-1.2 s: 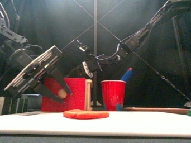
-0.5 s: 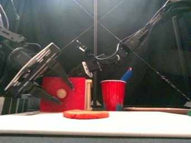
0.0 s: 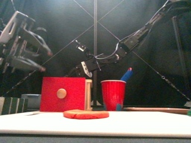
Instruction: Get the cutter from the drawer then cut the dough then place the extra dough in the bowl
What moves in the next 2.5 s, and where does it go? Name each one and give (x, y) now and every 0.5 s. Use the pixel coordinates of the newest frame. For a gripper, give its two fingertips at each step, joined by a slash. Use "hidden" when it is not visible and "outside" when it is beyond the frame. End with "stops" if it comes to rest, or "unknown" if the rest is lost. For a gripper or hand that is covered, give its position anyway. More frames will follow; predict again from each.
left gripper: (51, 55)/(44, 70) (49, 41)/(47, 52) (46, 26)/(50, 35) (46, 33)/(49, 42) (42, 36)/(47, 44) (39, 38)/(44, 46)
right gripper: (60, 81)/(63, 83) (67, 69)/(70, 71) (74, 58)/(76, 59) (68, 72)/(72, 74) (66, 84)/(70, 85) (68, 69)/(72, 70)

